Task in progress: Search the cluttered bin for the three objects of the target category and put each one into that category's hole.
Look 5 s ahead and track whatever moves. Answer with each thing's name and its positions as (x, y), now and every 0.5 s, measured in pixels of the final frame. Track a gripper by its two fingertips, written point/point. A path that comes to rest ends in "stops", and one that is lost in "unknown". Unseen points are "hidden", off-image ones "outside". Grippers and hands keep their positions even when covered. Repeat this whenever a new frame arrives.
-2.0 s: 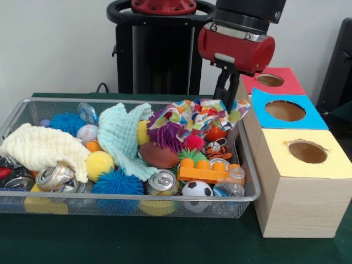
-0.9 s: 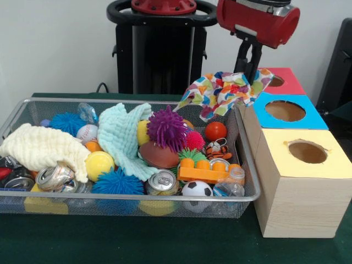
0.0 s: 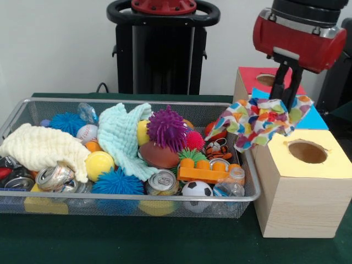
multicolored polka-dot cloth: (260, 121) (284, 142) (289, 157) (290, 160) (298, 154) (299, 151) (291, 153) (283, 155) (282, 153) (292, 152) (300, 152)
gripper: (272, 106)/(272, 106) (296, 126)/(296, 126) (302, 142)/(302, 142) (301, 147)/(301, 147) (308, 141)/(308, 141) (315, 132)/(315, 132) (302, 139)/(302, 139) (291, 143)/(291, 143) (291, 140)/(291, 140) (303, 140)/(303, 140) (314, 144)/(314, 144)

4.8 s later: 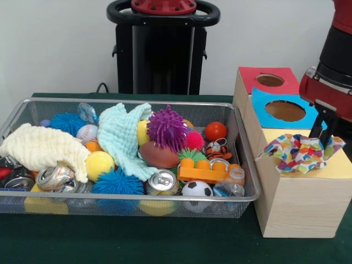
multicolored polka-dot cloth: (300, 152) (301, 152) (301, 152) (300, 150) (301, 147) (305, 147) (306, 147) (306, 147) (308, 149) stops
gripper: (313, 143)/(313, 143) (310, 149)/(310, 149) (309, 151)/(309, 151) (307, 155)/(307, 155) (299, 164)/(299, 164) (294, 167)/(294, 167) (294, 168)/(294, 168) (295, 168)/(295, 168) (303, 176)/(291, 168) (302, 178)/(288, 168) (302, 178)/(288, 168)

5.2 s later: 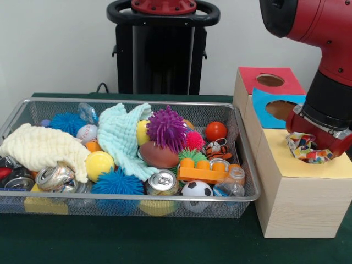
gripper: (302, 178)/(288, 168) (301, 178)/(287, 168) (301, 178)/(287, 168) (301, 176)/(287, 166) (306, 167)/(291, 155) (309, 161)/(293, 150) (311, 159)/(295, 147) (313, 157)/(296, 146) (314, 156)/(298, 145) (314, 146)/(314, 146) (332, 134)/(332, 134)

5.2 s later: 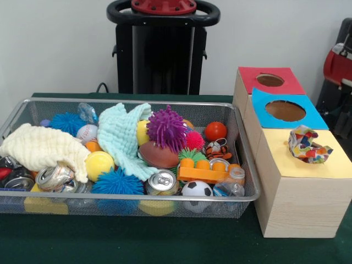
gripper: (336, 131)/(336, 131) (350, 114)/(350, 114) outside (328, 113)/(328, 113) (322, 118)/(322, 118) (320, 131)/(320, 131) (313, 143)/(313, 143) (303, 149)/(303, 149) (283, 151)/(283, 151) (272, 148)/(272, 148) (290, 146)/(290, 146)

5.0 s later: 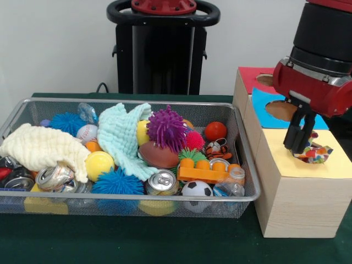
multicolored polka-dot cloth: (309, 146) (309, 146) (309, 146) (309, 146) (309, 147) (309, 147) (307, 151) (301, 154) stops
gripper: (288, 146)/(288, 146) (297, 148)/(297, 148) (293, 150)/(293, 150) (286, 149)/(286, 149) (285, 147)/(285, 147) (299, 147)/(299, 147) (297, 154)/(297, 154) (296, 158)/(296, 158) (296, 158)/(296, 158) (298, 152)/(298, 152) (292, 133)/(292, 133)

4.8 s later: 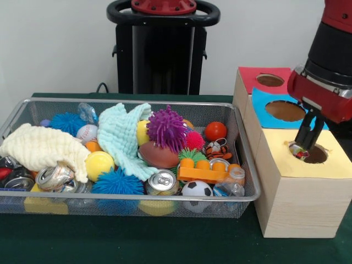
gripper: (299, 143)/(299, 143) (290, 127)/(290, 127) (294, 121)/(294, 121) (258, 119)/(258, 119) (245, 118)/(245, 118) (241, 111)/(241, 111) (218, 115)/(218, 115) (169, 137)/(169, 137) (107, 158)/(107, 158) (46, 156)/(46, 156) outside

